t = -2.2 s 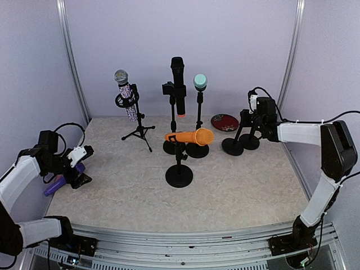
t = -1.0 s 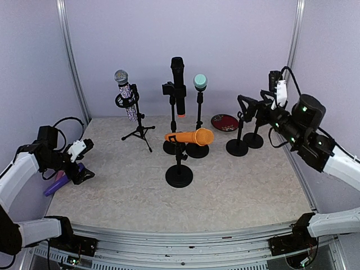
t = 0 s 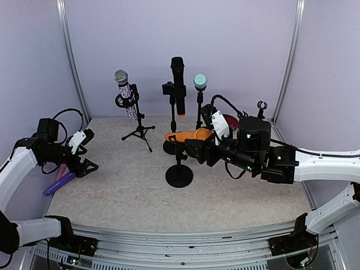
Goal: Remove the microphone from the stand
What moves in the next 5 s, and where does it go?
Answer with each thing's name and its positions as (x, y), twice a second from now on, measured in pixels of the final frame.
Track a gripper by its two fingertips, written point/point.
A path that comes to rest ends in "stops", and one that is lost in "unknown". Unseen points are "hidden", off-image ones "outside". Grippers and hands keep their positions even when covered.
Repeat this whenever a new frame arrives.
orange microphone: (191, 136) (181, 135) (164, 133) (149, 132) (145, 135) (147, 136) (159, 136) (153, 153) (117, 172) (119, 187) (122, 202)
short black microphone stand with knob: (179, 163) (170, 162) (152, 160) (138, 159) (135, 162) (136, 163) (133, 161) stops
robot's left gripper: (87, 152)/(97, 167) (116, 154)/(124, 169) (130, 145)/(139, 157) (132, 141)/(140, 150) (133, 147)/(136, 149) (134, 146)/(136, 149) (130, 146)/(134, 150) (109, 141)/(117, 161) (107, 162)/(106, 186) (106, 170)/(105, 182) (94, 185)/(95, 193)
robot's right gripper: (185, 142)/(201, 130) (180, 136)/(190, 130) (156, 137)/(166, 131) (142, 131)/(152, 128) (133, 136)/(144, 131) (135, 142)/(146, 135) (159, 132)/(171, 125) (153, 155)/(164, 147) (112, 171)/(120, 163) (108, 171)/(115, 164) (122, 150)/(137, 140)

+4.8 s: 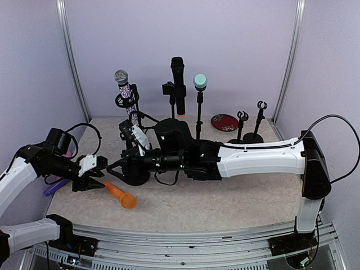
orange microphone: (120, 195) (122, 210) (111, 220) (110, 218) (103, 204) (89, 190) (87, 181) (87, 179) (86, 177) (85, 175) (84, 174)
short black microphone stand with knob: (133, 161) (133, 161) (133, 161) (133, 161) (133, 161) (133, 161) (133, 161) (135, 161) (159, 163) (208, 158) (246, 152)
robot's left gripper: (103, 176)/(103, 186) (92, 180)/(94, 198) (111, 196)/(103, 217) (106, 202)/(99, 219) (92, 197)/(92, 206) (64, 189)/(67, 199) (74, 171)/(78, 191) (89, 169)/(93, 188) (83, 165)/(89, 180) (76, 163)/(83, 179) (77, 144)/(89, 162)
robot's right gripper: (108, 168)/(122, 156) (129, 145)/(146, 136) (139, 156)/(156, 147) (142, 151)/(159, 144) (142, 144)/(158, 137) (124, 148)/(143, 137) (122, 138)/(138, 128) (124, 141)/(130, 136) (148, 143)/(153, 139) (202, 136)/(208, 134) (249, 128)/(255, 128)

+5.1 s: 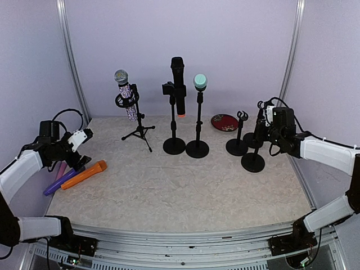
mint green microphone: (200, 82) (200, 82) (200, 82) (200, 82) hidden (207, 83) (193, 92) (161, 96) (137, 96) (142, 115) (138, 111)
short black microphone stand with knob: (255, 150) (262, 149) stops
tall black microphone stand: (198, 128) (198, 128) (198, 128) (198, 128) (198, 128) (200, 137) (192, 153) (170, 159) (144, 153) (141, 158) (141, 159)
robot's left gripper: (77, 142)/(90, 159) (78, 140)/(92, 156) (68, 130)/(85, 143) (68, 135)/(85, 147) (74, 137)/(90, 151) (74, 137)/(90, 152) (80, 138)/(95, 151) (90, 136)/(102, 146) (88, 134)/(100, 145) (102, 135)/(110, 143) (112, 133)/(120, 143)
robot's right gripper: (258, 127)/(264, 127) (259, 122)/(279, 124) (220, 92)/(245, 87) (189, 85)/(213, 76) (191, 83)/(202, 79) (201, 84)/(213, 80) (191, 96)/(203, 89) (149, 99)/(161, 90) (129, 95)/(141, 86) (138, 122)/(151, 112) (128, 128)/(151, 110)

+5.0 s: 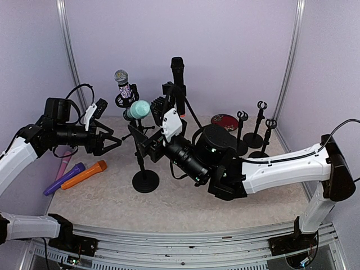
mint green microphone: (137, 111) (138, 111) (136, 111) (137, 115) (134, 120) (132, 120) hidden hidden (142, 121) (143, 117) (127, 125)
robot's left gripper: (113, 132)/(121, 142) (124, 129)/(131, 136) (133, 130)/(136, 134) (135, 130)/(137, 133) (135, 134)/(136, 138) (134, 135)/(135, 139) (141, 135)/(142, 139) (144, 134)/(145, 138) (143, 132)/(144, 135) (133, 125)/(139, 140) (98, 121)/(103, 145)
robot's right gripper: (128, 127)/(151, 110) (125, 112)/(144, 100) (126, 110)/(139, 102) (127, 130)/(150, 111) (123, 130)/(140, 109) (121, 127)/(130, 113) (130, 132)/(140, 118) (134, 135)/(144, 120) (133, 137)/(144, 120) (131, 121)/(147, 102) (120, 131)/(132, 116)

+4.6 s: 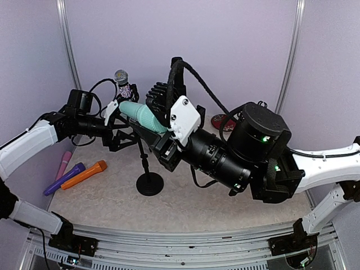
mint green microphone: (143, 116) (124, 127) (113, 138) (103, 141) (97, 168) (91, 178) (88, 179) (88, 181) stops
tall black microphone stand: (145, 160) (145, 160) (145, 160) (145, 160) (145, 160) (145, 160) (145, 160) (145, 160) (151, 161) (162, 162) (165, 163)
robot's left gripper: (130, 125)/(136, 141) (97, 121)/(102, 146) (97, 132)/(97, 156) (98, 142)/(98, 152) (91, 168)/(92, 176) (83, 183)/(86, 190) (79, 180)/(83, 189) (77, 166)/(85, 179) (83, 150)/(90, 165) (91, 152)/(97, 167) (92, 150)/(98, 166)
robot's right gripper: (132, 121)/(147, 103) (115, 131)/(127, 117) (104, 143)/(113, 132) (94, 141)/(104, 130) (118, 130)/(138, 112) (141, 146)/(158, 135) (141, 161)/(153, 152) (135, 153)/(142, 148) (147, 152)/(148, 151) (156, 159)/(157, 151) (164, 170)/(175, 153)

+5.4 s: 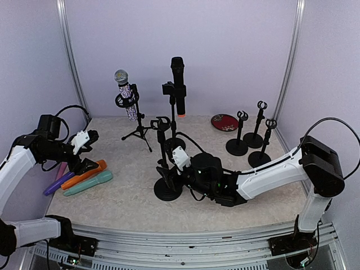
tall black microphone stand: (165, 163) (165, 163) (164, 163) (167, 163) (170, 163) (170, 163) (171, 162) (169, 161) (162, 166) (166, 168) (168, 170)
robot's right gripper: (158, 168)/(169, 159) (162, 162)/(163, 162) (164, 163)/(164, 162) (166, 173)/(167, 158) (167, 171)/(183, 157) (163, 167)/(181, 162) (169, 157)/(171, 156) (164, 158)/(165, 157) (160, 164)/(160, 163) (167, 173)/(168, 154) (183, 159)/(196, 155)

